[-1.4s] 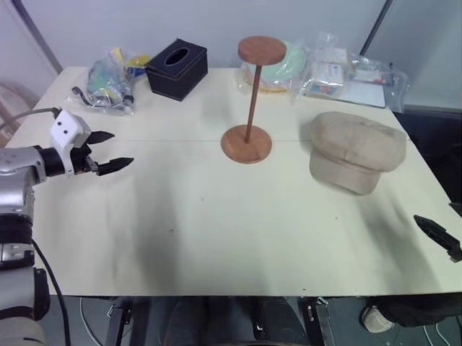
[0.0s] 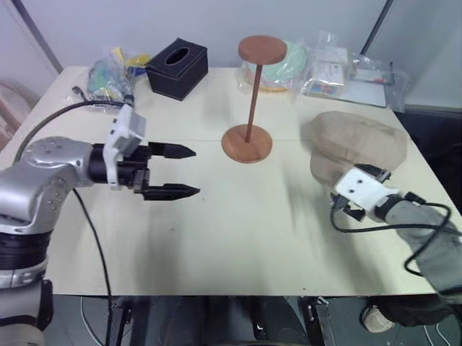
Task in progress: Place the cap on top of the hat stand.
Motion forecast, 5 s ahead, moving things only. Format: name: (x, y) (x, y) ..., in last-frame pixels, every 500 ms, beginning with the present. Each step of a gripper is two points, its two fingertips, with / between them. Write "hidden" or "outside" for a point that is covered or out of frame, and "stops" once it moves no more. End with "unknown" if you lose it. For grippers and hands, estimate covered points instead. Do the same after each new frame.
beige cap: (357, 150) (354, 147) (349, 120) (281, 64) (247, 63) (245, 78) (250, 78) (253, 78) (252, 78) (258, 81) (264, 82)
left gripper: (196, 154)/(201, 190) (201, 151)/(206, 186) (186, 134)/(197, 166) (135, 103)/(156, 129) (115, 87)/(140, 111) (129, 93)/(152, 118) (171, 98)/(193, 135) (234, 96)/(244, 139) (258, 110)/(257, 128) (246, 112)/(247, 128) (236, 105)/(240, 136)
right gripper: (354, 165)/(330, 193) (345, 163)/(331, 178) (339, 134)/(336, 139) (294, 80)/(295, 86) (264, 85)/(267, 91) (262, 105)/(257, 125) (309, 117)/(285, 153) (366, 100)/(342, 132) (380, 90)/(357, 118) (373, 89)/(350, 117) (370, 89)/(347, 117)

